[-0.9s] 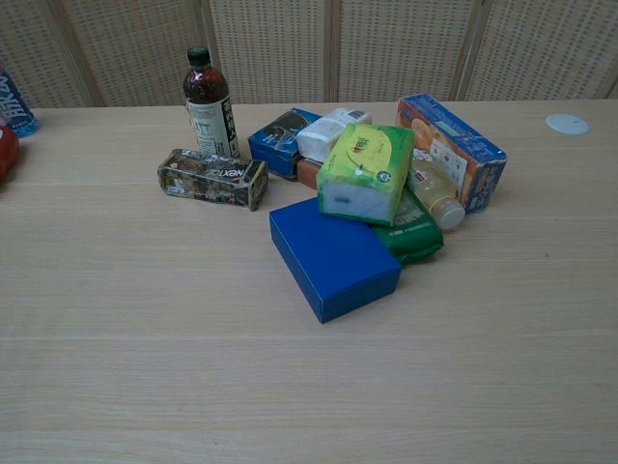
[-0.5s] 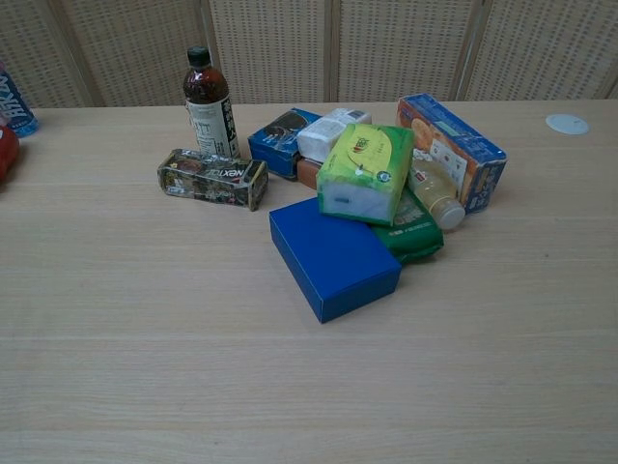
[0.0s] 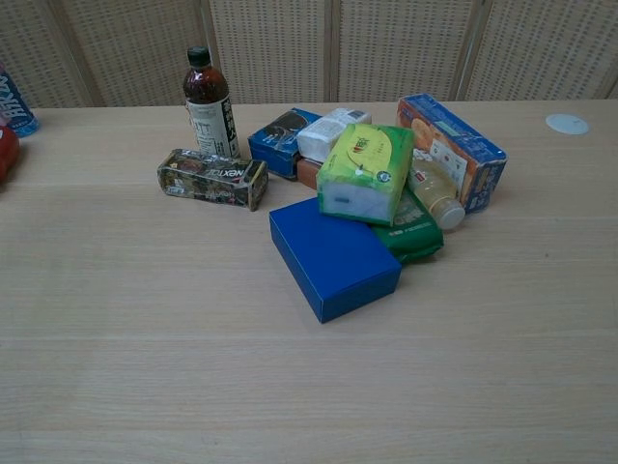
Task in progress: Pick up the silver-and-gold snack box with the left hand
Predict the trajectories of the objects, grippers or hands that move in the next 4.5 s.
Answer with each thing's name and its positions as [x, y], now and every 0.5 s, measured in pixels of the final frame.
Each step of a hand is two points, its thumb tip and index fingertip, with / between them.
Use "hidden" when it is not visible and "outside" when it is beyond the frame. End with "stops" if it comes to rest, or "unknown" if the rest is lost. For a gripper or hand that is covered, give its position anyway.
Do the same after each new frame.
silver robot hand: outside [65, 193]/[117, 104] [154, 221]/[208, 139] [193, 211]/[241, 137] [201, 217]/[250, 148] [199, 222]/[246, 155] [204, 220]/[237, 169] [207, 206]/[235, 162] outside outside

